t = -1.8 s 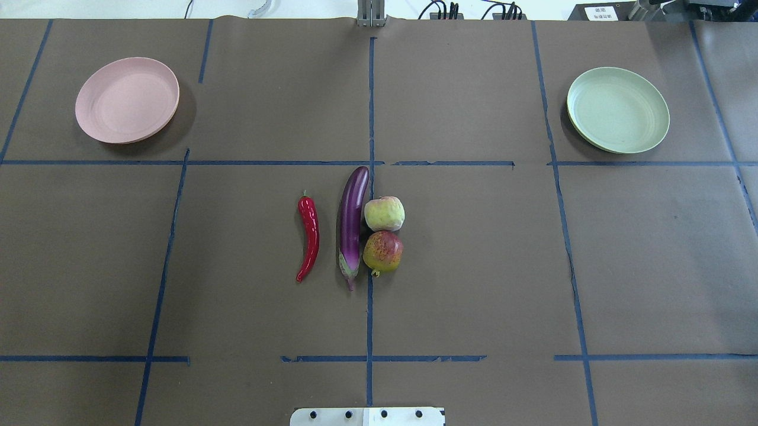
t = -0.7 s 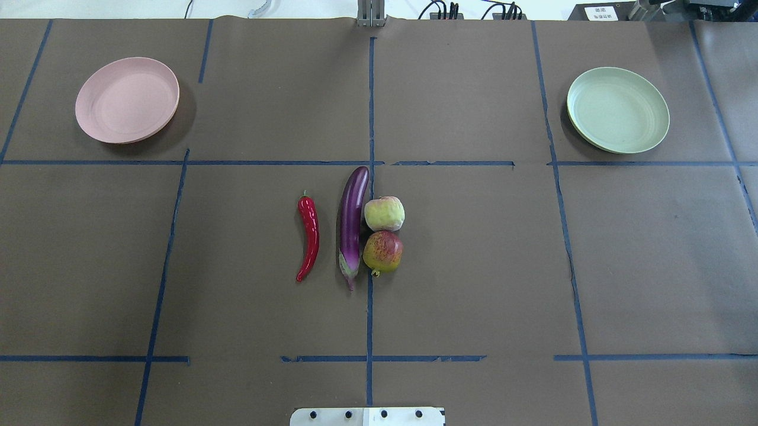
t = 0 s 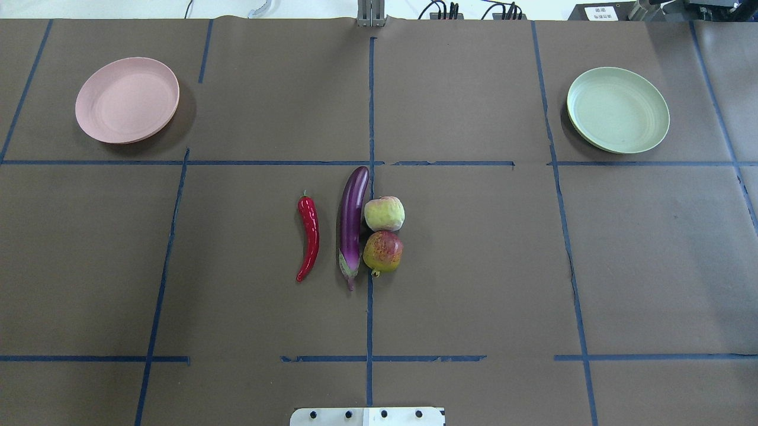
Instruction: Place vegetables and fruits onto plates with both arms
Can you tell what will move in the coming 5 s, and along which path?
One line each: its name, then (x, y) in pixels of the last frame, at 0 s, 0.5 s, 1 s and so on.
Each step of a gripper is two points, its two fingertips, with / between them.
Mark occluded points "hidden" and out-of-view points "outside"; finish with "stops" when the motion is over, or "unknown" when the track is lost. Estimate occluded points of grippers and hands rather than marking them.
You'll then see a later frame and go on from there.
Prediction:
red-green pomegranate: (383, 252) (383, 252) (383, 252) (383, 252) (383, 252) (383, 252) (383, 252) (383, 252) (383, 252) (393, 253) (451, 256)
robot's right gripper: outside outside (722, 197)/outside (593, 192)/(635, 194) (456, 213)/(501, 224) (373, 215)/(415, 233) (367, 231)/(409, 249) (367, 241)/(409, 258) (365, 245)/(406, 261) (369, 249)/(402, 261) (429, 251)/(466, 263)

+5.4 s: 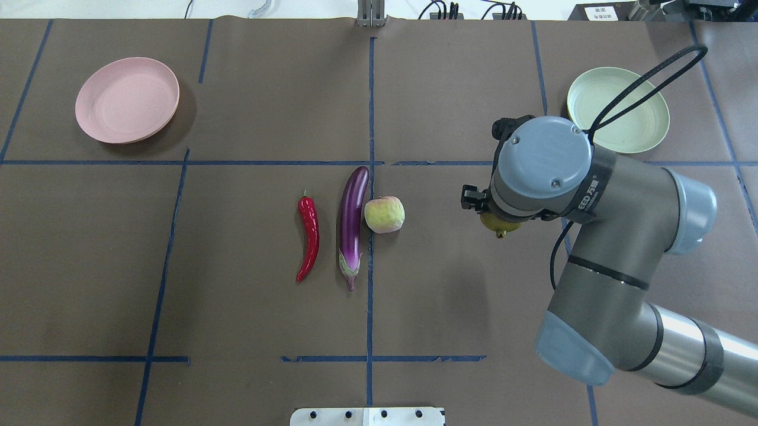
red-green pomegranate: (503, 213) (552, 168) (601, 122) (628, 111) (644, 118) stops
purple eggplant: (352, 226) (352, 226) (352, 226) (352, 226) (352, 226) (352, 226) (352, 226) (352, 226) (352, 226) (352, 224) (310, 194)
robot's left gripper: outside outside/(9, 193) (117, 177)/(159, 178) (235, 180)/(279, 177) (267, 190)/(311, 189) (302, 186)/(345, 184) (316, 188)/(359, 189) (326, 219)/(368, 225) (332, 244)/(372, 251) (341, 249)/(359, 252) (313, 237)/(327, 239)
robot's right gripper: (480, 212)/(520, 218) (540, 154)/(581, 154) (586, 114)/(625, 112) (617, 107)/(652, 106) (631, 113)/(667, 111) (625, 108)/(668, 106) (625, 109)/(668, 107) (623, 109)/(666, 107) (627, 77)/(669, 84) (630, 72)/(675, 84) (634, 77)/(680, 89)

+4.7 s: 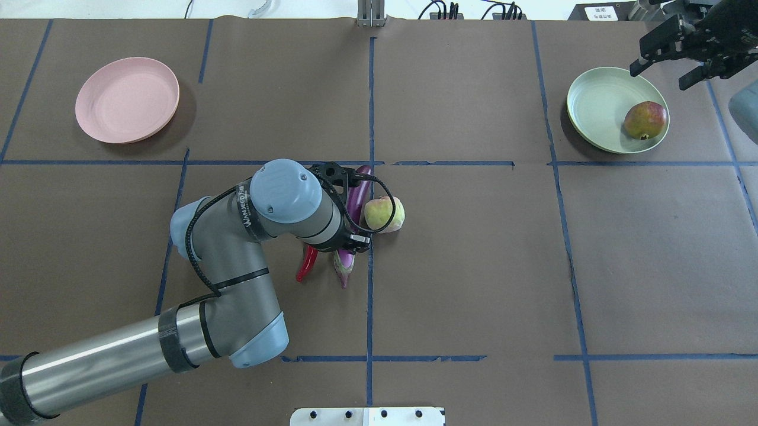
purple eggplant: (352, 222) (282, 175) (212, 127) (159, 97) (135, 100) (130, 101) stops
robot's left gripper: (338, 247)/(354, 250) (294, 219)/(308, 219) (214, 159)/(229, 156) (147, 117)/(161, 115) (124, 124)/(138, 124) (101, 113)/(142, 110) (102, 95)/(142, 83) (111, 91)/(151, 75) (114, 91)/(154, 75) (123, 93)/(163, 77) (190, 139)/(230, 126)
robot's right gripper: (632, 74)/(677, 86) (634, 77)/(680, 89) (596, 101)/(643, 114) (508, 146)/(556, 163) (456, 173)/(505, 191) (439, 188)/(487, 205) (396, 212)/(441, 227) (370, 210)/(415, 219) (369, 219)/(413, 215) (366, 220)/(409, 214) (368, 207)/(404, 203)

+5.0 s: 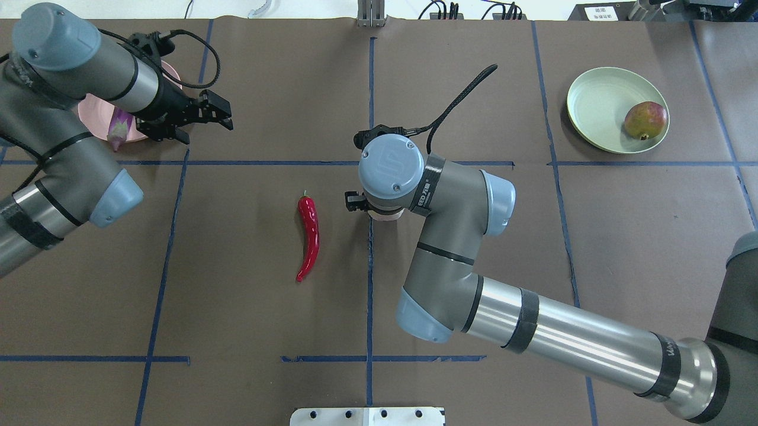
pale green peach: (386, 204) (442, 153) (536, 98) (569, 92) (598, 89) stops
red chili pepper: (309, 235) (309, 235) (309, 235) (309, 235) (309, 235) (309, 235) (288, 193) (248, 150) (148, 104) (138, 97) (144, 101)
robot's left gripper: (190, 139)/(230, 126) (237, 170)/(277, 159) (267, 193)/(308, 185) (281, 209)/(323, 202) (289, 231)/(332, 228) (297, 238)/(333, 236) (307, 220)/(319, 219) (243, 142)/(255, 140) (137, 95)/(149, 93) (132, 99)/(143, 97) (143, 104)/(160, 103)
robot's right gripper: (368, 207)/(404, 203) (415, 157)/(453, 157) (517, 98)/(554, 97) (588, 78)/(626, 78) (601, 78)/(645, 78) (606, 59)/(650, 64) (598, 78)/(645, 86) (596, 114)/(645, 122) (595, 130)/(644, 139) (583, 140)/(632, 149) (582, 140)/(631, 149)

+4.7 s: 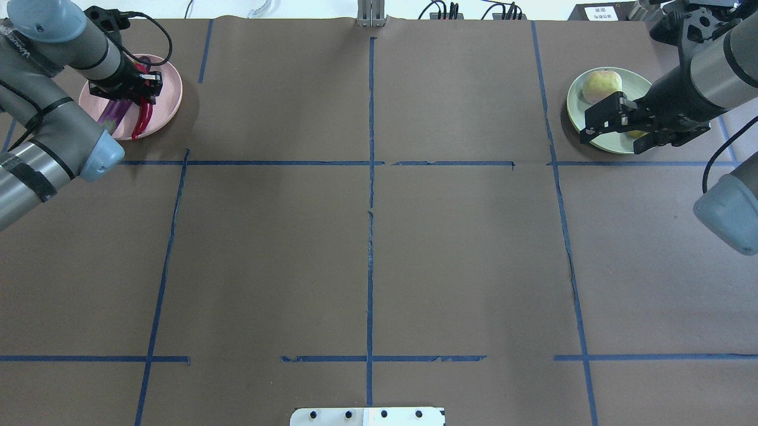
robot's left gripper: (142, 103)/(153, 101) (134, 102)/(164, 100) (116, 79)/(155, 74) (51, 74)/(89, 76) outside outside outside outside outside outside outside
robot's right gripper: (582, 140)/(631, 149) (582, 140)/(631, 149) (591, 138)/(641, 148) (663, 137)/(714, 143) (743, 145)/outside outside outside outside outside stops

